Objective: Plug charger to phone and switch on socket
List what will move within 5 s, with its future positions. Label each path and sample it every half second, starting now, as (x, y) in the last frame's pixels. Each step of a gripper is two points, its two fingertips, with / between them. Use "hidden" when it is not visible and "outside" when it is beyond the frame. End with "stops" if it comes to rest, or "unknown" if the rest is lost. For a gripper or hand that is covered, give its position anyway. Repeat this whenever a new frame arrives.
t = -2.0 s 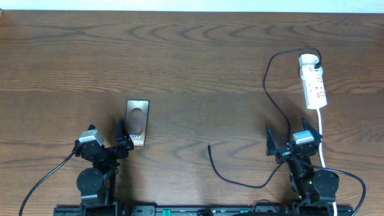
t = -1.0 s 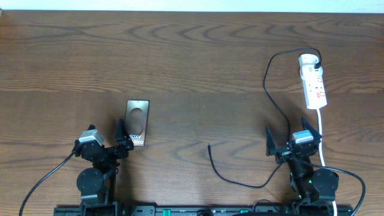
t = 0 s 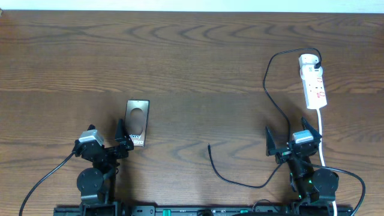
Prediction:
robot's left gripper: (95, 127)/(122, 122) (95, 127)/(123, 122) (102, 118)/(131, 117) (97, 84)/(127, 80) (114, 103)/(136, 97) (120, 100)/(149, 99) (123, 106)/(152, 107) (123, 114)/(151, 116) (123, 113)/(152, 115) (124, 111)/(152, 112) (124, 109)/(152, 111)

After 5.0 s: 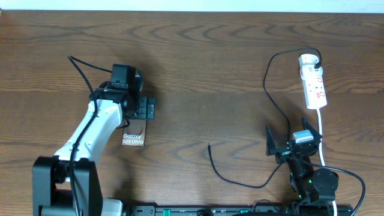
robot's left gripper: (124, 109)/(152, 111) (124, 112)/(152, 114) (120, 112)/(147, 113) (122, 118)/(148, 119) (126, 118)/(152, 119) (126, 119)/(152, 120) (126, 121)/(152, 122) stops

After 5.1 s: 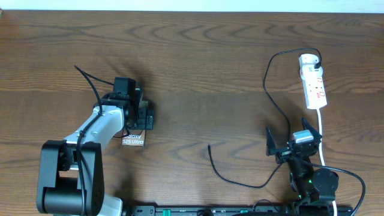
Galaxy smartphone: (136, 123) (135, 123) (134, 123) (134, 123) (134, 123) (134, 123) (136, 120) (140, 109) (146, 100) (154, 95) (154, 94)
robot's left gripper: (123, 122)/(150, 123) (125, 122)/(149, 123) (126, 122)/(147, 123) (127, 122)/(147, 123) (127, 122)/(147, 123) (127, 121)/(147, 122) (127, 121)/(147, 122) (129, 119)/(149, 120) (139, 98)/(158, 92) (154, 102)/(155, 81) (157, 104)/(150, 79)

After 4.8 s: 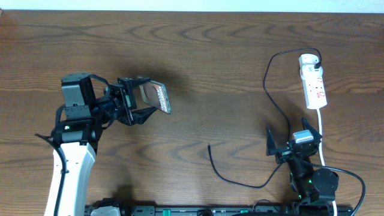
Galaxy smartphone: (154, 95) (154, 94) (144, 99) (132, 121) (130, 124) stops
robot's left gripper: (156, 104)/(151, 79) (157, 104)/(150, 80) (143, 104)/(146, 83) (122, 128)/(131, 108) stops
robot's right gripper: (267, 127)/(300, 119) (267, 127)/(300, 119) (267, 127)/(300, 119) (267, 127)/(300, 119) (267, 126)/(300, 117) (254, 126)/(281, 107) (231, 98)/(247, 92) (215, 119)/(237, 118) (202, 135)/(225, 130) (208, 139)/(228, 137) (204, 148)/(224, 145)

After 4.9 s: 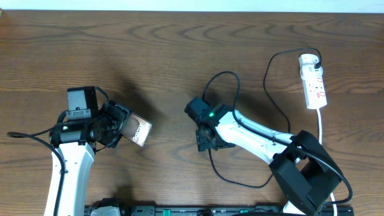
black charger cable: (289, 128) (289, 128) (289, 128) (289, 128) (289, 128) (289, 128) (289, 128) (290, 128) (290, 128) (293, 127) (287, 120)
robot's right gripper: (205, 145)/(224, 143) (204, 151)/(222, 149) (207, 151)/(219, 151) (210, 152)/(216, 151) (208, 153)/(217, 152) (208, 153)/(215, 153) (207, 153)/(215, 152) (210, 152)/(213, 152) (212, 152)/(212, 152) (219, 134)/(219, 134) (202, 111)/(202, 111)

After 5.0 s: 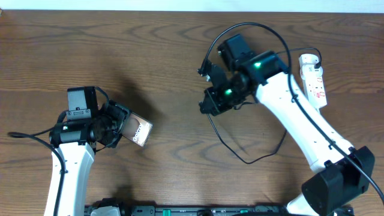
Galaxy smartphone: (130, 125) (130, 125) (133, 125) (137, 125) (136, 129) (135, 132) stops
black charger cable: (287, 120) (283, 122) (280, 124) (278, 126) (277, 126) (277, 126) (276, 126) (276, 126) stops
robot's left gripper: (121, 131)/(130, 110) (121, 131)/(130, 110) (124, 129)/(136, 110) (132, 127)/(145, 112) (122, 136)/(136, 119) (124, 135)/(140, 118) (126, 136)/(139, 117) stops
robot's right gripper: (202, 111)/(202, 111) (195, 127)/(195, 127) (187, 146)/(187, 146) (173, 151)/(173, 151) (173, 149)/(173, 149) (169, 152)/(169, 152) (166, 151)/(166, 151) (165, 152)/(165, 152) (165, 152)/(165, 152) (163, 152)/(163, 152) (160, 157)/(160, 157)

